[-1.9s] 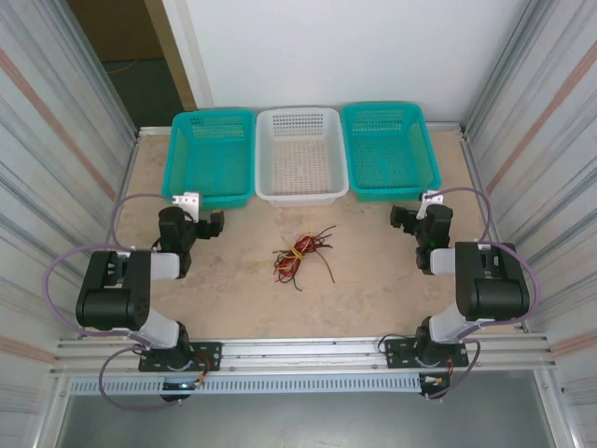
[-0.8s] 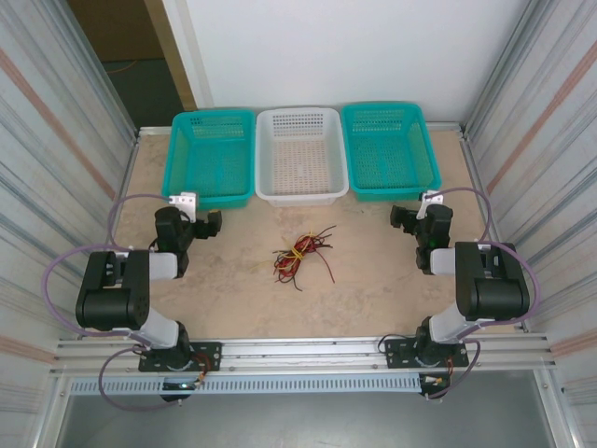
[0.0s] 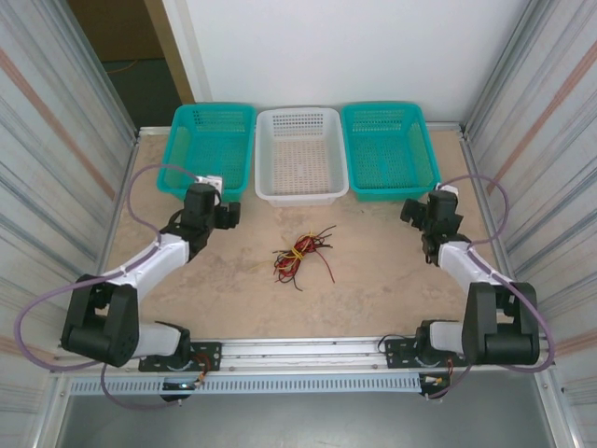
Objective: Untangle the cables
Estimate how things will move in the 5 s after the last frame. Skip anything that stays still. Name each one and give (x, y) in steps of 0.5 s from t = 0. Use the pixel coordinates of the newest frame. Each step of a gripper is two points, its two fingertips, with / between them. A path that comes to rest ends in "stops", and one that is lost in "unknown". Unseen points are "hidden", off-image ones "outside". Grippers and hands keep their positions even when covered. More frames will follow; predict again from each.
robot's left gripper: (202, 202)/(232, 205) (202, 169)/(229, 162) (241, 182)/(261, 173) (249, 182)/(268, 173) (254, 184)/(272, 176) (247, 174)/(269, 169) (251, 216)/(271, 214) (251, 229)/(268, 223) (257, 233)/(271, 218) (254, 241)/(266, 226) (254, 251)/(266, 235)
robot's right gripper: (413, 205)/(444, 215) (407, 225)/(438, 242) (338, 233)/(363, 235) (321, 240)/(343, 241) (312, 238)/(333, 239) (305, 232)/(320, 233) (303, 236)/(319, 237) (310, 236)/(311, 236) (328, 191)/(329, 191) (305, 227)/(328, 230) (302, 242)/(318, 248)

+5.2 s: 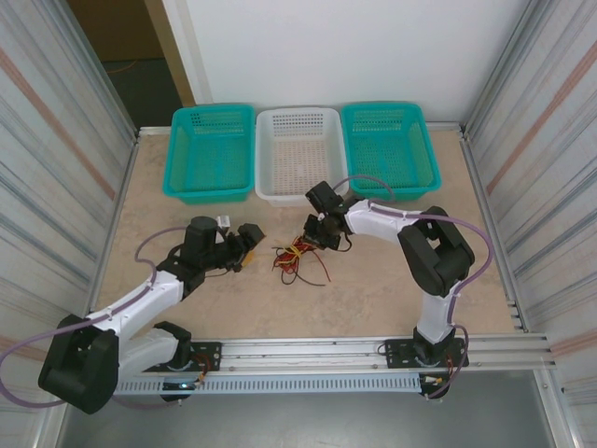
tangled cable bundle: (298, 256) (304, 237) (309, 215) (313, 197) (312, 193) (308, 195) (306, 191) (302, 185) (297, 185) stops
yellow cable: (292, 253) (302, 237) (307, 214) (311, 195) (309, 192) (304, 193) (301, 191) (293, 187) (286, 187) (281, 177) (286, 175)
black cable: (299, 259) (306, 240) (312, 217) (317, 198) (315, 194) (311, 195) (309, 191) (304, 185) (297, 186) (294, 180) (299, 181)
robot's left gripper: (254, 252)/(266, 236) (259, 246)/(268, 226) (284, 220)/(286, 206) (309, 210)/(306, 200) (307, 206)/(304, 197) (297, 204)/(292, 194) (294, 215)/(291, 204) (298, 209)/(298, 204) (292, 195)/(290, 190) (286, 186)/(284, 182) (286, 180)/(286, 176)
robot's right gripper: (308, 242)/(311, 243) (316, 220)/(317, 221) (333, 187)/(333, 187) (331, 181)/(332, 181) (329, 176)/(329, 176) (325, 178)/(325, 178) (325, 172)/(325, 172) (322, 165)/(322, 166) (317, 175)/(317, 175) (318, 173)/(318, 173) (317, 184)/(317, 185)

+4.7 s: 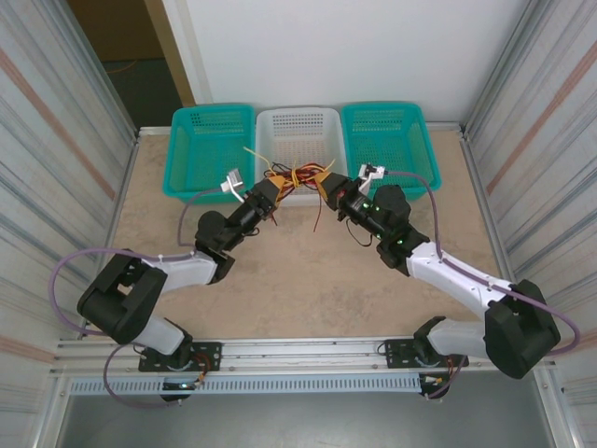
tangled cable bundle: (294, 178) (300, 185) (306, 185) (312, 207) (312, 208) (309, 197) (303, 177) (298, 157) (295, 173) (293, 175) (289, 163)
yellow cable: (281, 172) (290, 176) (296, 173) (304, 190) (303, 192) (299, 181) (291, 161) (284, 141) (282, 158) (279, 160) (273, 148)
black cable: (295, 177) (301, 184) (308, 186) (315, 210) (314, 211) (310, 200) (305, 179) (299, 158) (298, 174) (296, 176) (292, 163)
robot's left gripper: (284, 182)/(283, 179) (290, 181)/(290, 179) (294, 177)/(294, 177) (304, 196)/(304, 199) (303, 199)/(303, 202) (311, 197)/(311, 199) (306, 165)/(308, 166) (281, 144)/(283, 144) (273, 160)/(276, 160) (288, 184)/(289, 186) (275, 149)/(276, 151)
robot's right gripper: (317, 177)/(317, 177) (318, 188)/(318, 189) (338, 172)/(351, 186) (329, 180)/(339, 186) (324, 186)/(326, 187) (328, 176)/(328, 176) (318, 177)/(318, 177) (306, 191)/(306, 192) (334, 170)/(334, 170) (349, 131)/(350, 131) (315, 213)/(315, 213)

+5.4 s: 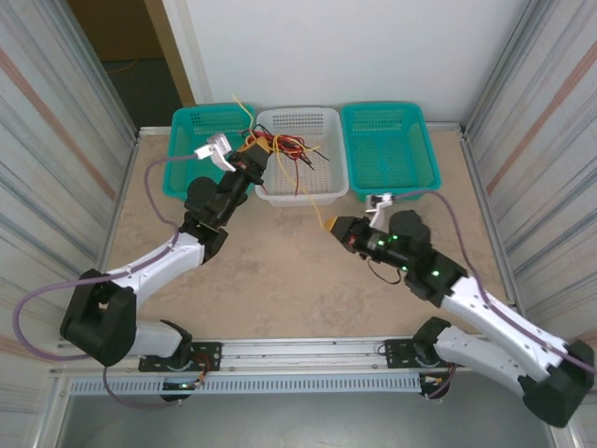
tangled cable bundle: (281, 148) (284, 175) (268, 186) (261, 191) (277, 218) (298, 233) (312, 233) (318, 236) (313, 241) (309, 240) (309, 231)
yellow cable: (261, 135) (268, 161) (251, 175) (245, 181) (265, 209) (301, 216) (332, 203) (335, 201) (329, 205) (326, 203) (321, 189)
black cable: (284, 147) (286, 174) (271, 186) (264, 189) (278, 217) (299, 233) (313, 233) (318, 234) (313, 239) (309, 237) (307, 227)
robot's left gripper: (260, 139)/(263, 139) (266, 165)/(269, 166) (247, 185)/(248, 187) (242, 177)/(243, 177) (261, 214)/(263, 214) (268, 243)/(281, 237) (271, 212)/(288, 214) (314, 192)/(327, 211) (335, 198)/(337, 202) (338, 204)/(338, 204) (326, 187)/(326, 187)
robot's right gripper: (327, 224)/(327, 224) (393, 140)/(393, 141) (407, 136)/(408, 136) (402, 207)/(402, 207) (433, 196)/(433, 197) (415, 185)/(416, 185) (381, 148)/(381, 148) (369, 149)/(369, 150) (363, 154)/(363, 155) (363, 155)/(363, 156) (352, 205)/(368, 216)

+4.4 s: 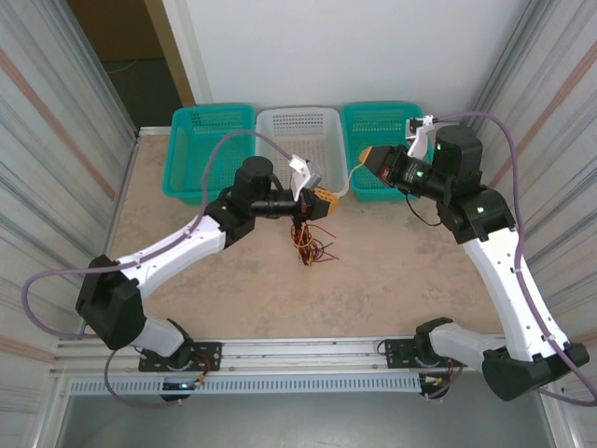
tangled cable bundle: (309, 242) (309, 232) (309, 226) (308, 223) (308, 220) (312, 215) (313, 214) (304, 230) (295, 246) (290, 256) (291, 256)
yellow cable: (326, 205) (322, 192) (318, 182) (317, 179) (316, 175) (314, 162) (310, 151) (293, 157) (276, 164) (251, 156) (214, 125)
black cable: (309, 239) (308, 229) (307, 222) (306, 219) (306, 216) (309, 211) (310, 211) (302, 228) (294, 246) (290, 257) (291, 257)
robot's left gripper: (338, 204)/(338, 204) (328, 194)/(328, 194) (326, 177)/(326, 177) (325, 173)/(325, 173) (323, 169)/(323, 169) (321, 154)/(321, 155) (320, 143)/(320, 143) (285, 118)/(286, 118) (251, 130)/(252, 130) (255, 122)/(255, 122) (208, 79)/(208, 79)
robot's right gripper: (363, 155)/(363, 156) (357, 182)/(373, 193) (318, 242)/(338, 246) (310, 242)/(331, 242) (311, 245)/(324, 244) (304, 237)/(330, 230) (315, 229)/(319, 227) (313, 241)/(315, 241) (305, 260)/(318, 258) (312, 246)/(337, 244) (321, 242)/(345, 241)

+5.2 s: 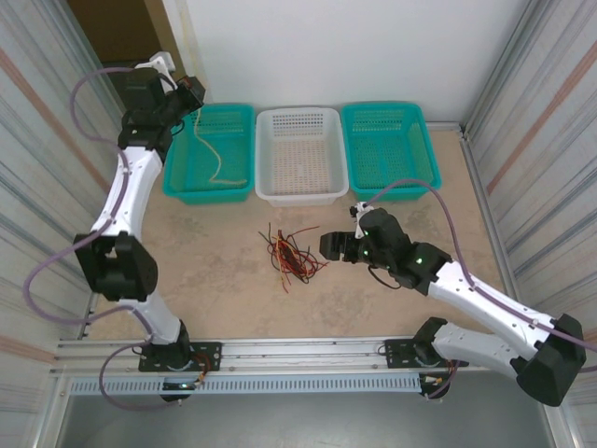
tangled cable bundle: (292, 257) (292, 257) (292, 257) (292, 257) (294, 257) (311, 263) (330, 270) (342, 245) (324, 244) (318, 242) (311, 241)
yellow cable: (199, 112) (189, 133) (192, 140) stops
black cable: (291, 257) (291, 257) (291, 257) (291, 257) (293, 257) (312, 248) (335, 236) (345, 220) (335, 211) (329, 209) (324, 207)
robot's left gripper: (200, 83)/(200, 83) (180, 97)/(183, 94) (200, 127)/(216, 106) (227, 169)/(246, 166) (254, 233)/(258, 231) (282, 232)/(291, 229) (296, 219)/(310, 218) (326, 195)/(337, 210) (346, 206)/(348, 209) (339, 203)/(339, 203) (339, 187)/(339, 188)
robot's right gripper: (323, 241)/(346, 240) (325, 243)/(348, 242) (315, 243)/(338, 242) (281, 237)/(301, 235) (281, 250)/(290, 248) (297, 238)/(297, 238) (338, 167)/(339, 167) (348, 159)/(349, 159) (346, 158)/(346, 158) (341, 202)/(355, 208) (325, 241)/(343, 246)

